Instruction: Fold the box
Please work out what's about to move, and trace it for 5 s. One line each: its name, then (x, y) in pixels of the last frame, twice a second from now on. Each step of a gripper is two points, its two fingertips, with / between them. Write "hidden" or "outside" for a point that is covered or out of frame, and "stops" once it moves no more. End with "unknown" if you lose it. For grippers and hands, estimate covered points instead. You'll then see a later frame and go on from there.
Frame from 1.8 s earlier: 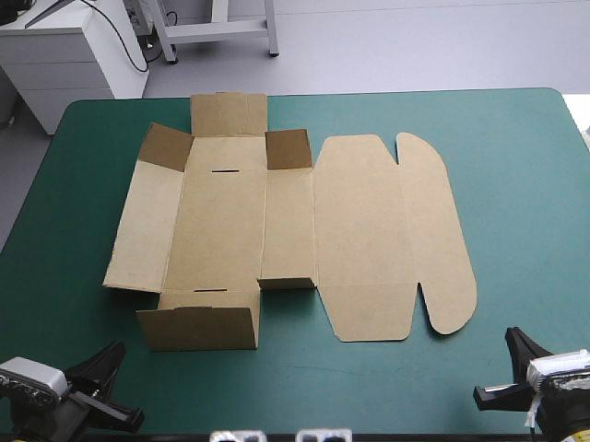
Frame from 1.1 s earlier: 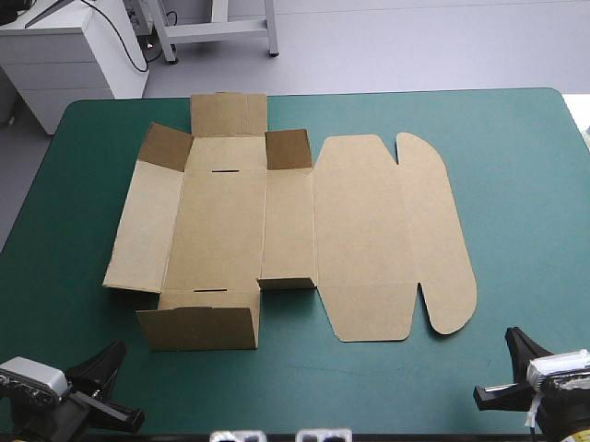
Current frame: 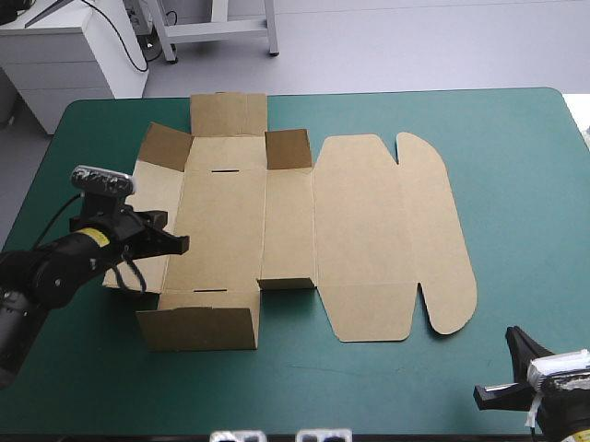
brown cardboard box: (290, 228) (290, 228) (290, 228) (290, 228) (290, 228) (290, 228) (291, 228) (298, 228) (310, 215) (337, 200) (365, 206)
left gripper: (163, 213)/(166, 218) (150, 178)/(153, 185) (101, 196)/(103, 202) (103, 203)/(104, 210) (126, 210)/(120, 220) (150, 217)/(137, 231) (170, 222)/(151, 238) (174, 230)/(164, 238) (181, 211)/(178, 215) (210, 167)/(207, 169) (246, 134)/(243, 133)

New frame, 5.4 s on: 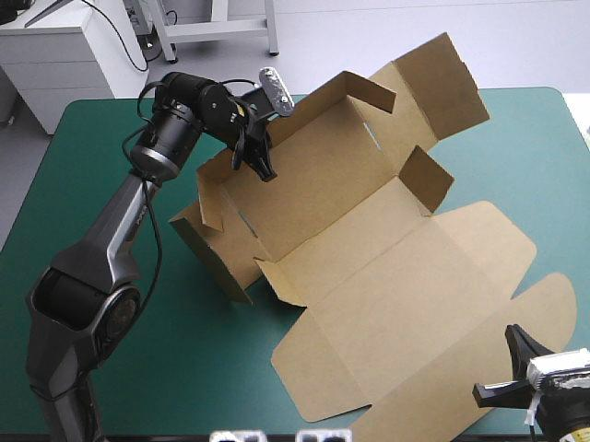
brown cardboard box: (371, 247) (352, 262) (333, 278) (315, 293) (314, 294) (313, 294) stops
left gripper: (268, 141)/(267, 136) (270, 156)/(270, 146) (273, 172)/(272, 155) (275, 187)/(274, 164) (271, 188)/(271, 173) (269, 188)/(269, 177) stops
right gripper: (508, 327)/(515, 324) (508, 327)/(515, 324) (508, 327)/(515, 324) (508, 326)/(515, 324) (498, 307)/(506, 305) (489, 256)/(497, 253) (459, 164)/(464, 160) (418, 134)/(422, 130) (409, 162)/(413, 159) (407, 175)/(411, 172) (406, 178)/(410, 174)

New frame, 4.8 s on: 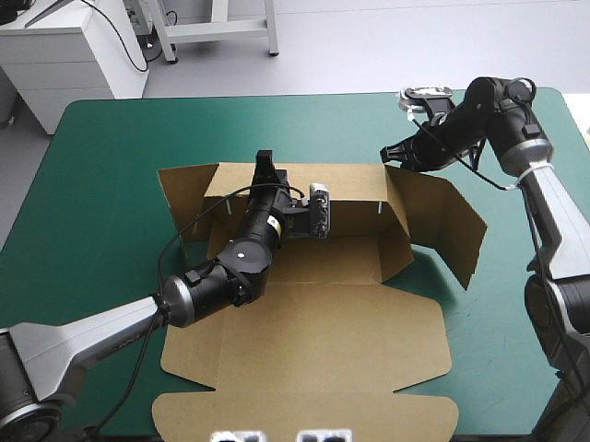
brown cardboard box: (313, 296) (306, 298) (295, 299) (289, 299) (284, 298) (284, 298) (284, 298) (290, 298) (302, 298) (314, 299) (324, 303)
left gripper: (273, 190)/(273, 179) (272, 190)/(272, 179) (271, 188)/(271, 177) (265, 186)/(265, 175) (261, 184)/(261, 173) (263, 184)/(263, 173) (264, 184)/(264, 173) (267, 185)/(267, 173) (273, 187)/(274, 173) (283, 196)/(286, 167) (305, 228)/(310, 171)
right gripper: (404, 175)/(408, 171) (408, 183)/(413, 179) (405, 197)/(409, 193) (390, 209)/(394, 206) (376, 222)/(382, 217) (363, 233)/(380, 221) (349, 244)/(377, 226) (348, 243)/(377, 225) (361, 227)/(379, 216) (371, 215)/(381, 210) (370, 215)/(380, 210)

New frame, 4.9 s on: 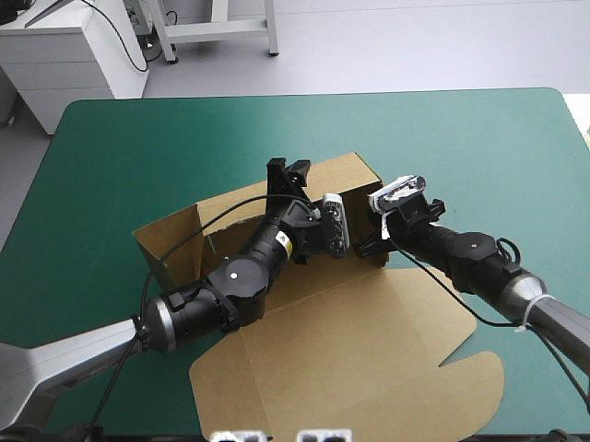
brown cardboard box: (324, 303) (324, 303) (324, 303) (324, 303) (324, 303) (327, 304) (345, 310) (359, 314) (361, 312) (364, 311) (367, 313)
left gripper: (299, 219)/(303, 162) (322, 255)/(329, 196) (323, 230)/(327, 176) (215, 141)/(174, 97) (148, 153)/(117, 123) (95, 163)/(72, 143) (97, 165)/(74, 144) (99, 166)/(76, 146) (100, 168)/(77, 147) (101, 169)/(78, 149) (104, 169)/(85, 152)
right gripper: (370, 215)/(380, 210) (370, 215)/(380, 210) (370, 215)/(380, 210) (370, 215)/(380, 210) (370, 215)/(380, 210) (374, 215)/(385, 210) (397, 214)/(408, 211) (412, 211)/(427, 208) (406, 203)/(433, 197) (400, 194)/(440, 185) (403, 203)/(435, 196)

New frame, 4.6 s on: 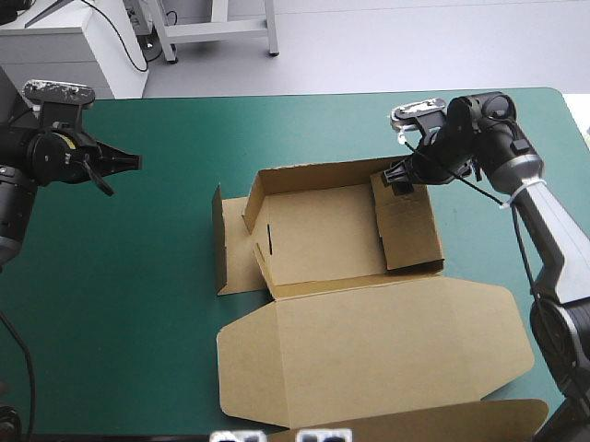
brown cardboard box: (364, 310) (368, 314) (371, 317) (374, 310) (374, 286) (375, 262) (375, 246) (373, 243) (372, 239) (350, 228) (333, 217)
left gripper: (101, 169)/(78, 149) (105, 169)/(86, 153) (108, 168)/(95, 157) (123, 170)/(114, 164) (157, 176)/(152, 175) (192, 182)/(190, 186) (221, 180)/(221, 187) (242, 167)/(242, 174) (264, 153)/(264, 160) (267, 152)/(267, 159) (261, 153)/(243, 163)
right gripper: (399, 192)/(441, 183) (404, 205)/(434, 198) (408, 218)/(427, 214) (415, 217)/(426, 213) (425, 191)/(436, 187) (435, 165)/(446, 162) (438, 148)/(449, 145) (430, 146)/(441, 143) (423, 143)/(434, 140) (413, 138)/(424, 135) (398, 134)/(409, 132)

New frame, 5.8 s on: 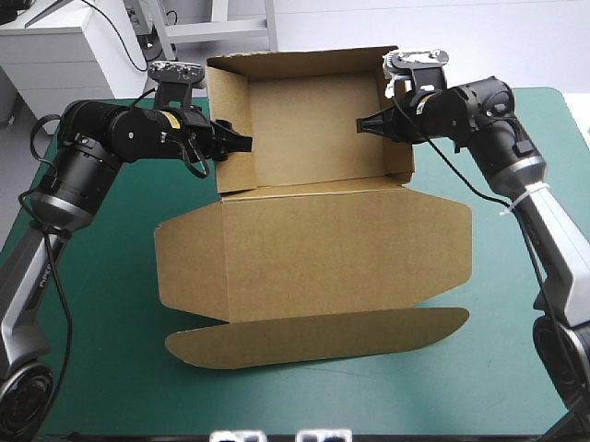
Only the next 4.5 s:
brown cardboard box: (314, 212) (317, 221) (321, 262) (319, 286) (316, 289) (311, 290) (311, 290) (311, 290) (311, 290) (344, 290)
left gripper: (231, 132)/(218, 134) (229, 140)/(218, 142) (238, 184)/(229, 185) (244, 208)/(235, 208) (250, 210)/(230, 207) (255, 198)/(209, 192) (224, 151)/(183, 156) (173, 196)/(141, 195) (158, 292)/(132, 282) (153, 320)/(129, 309)
right gripper: (389, 131)/(400, 129) (392, 142)/(403, 140) (389, 179)/(399, 178) (383, 206)/(393, 205) (376, 210)/(398, 206) (361, 205)/(409, 198) (359, 174)/(406, 166) (361, 172)/(406, 164) (363, 188)/(399, 182) (387, 188)/(404, 184)

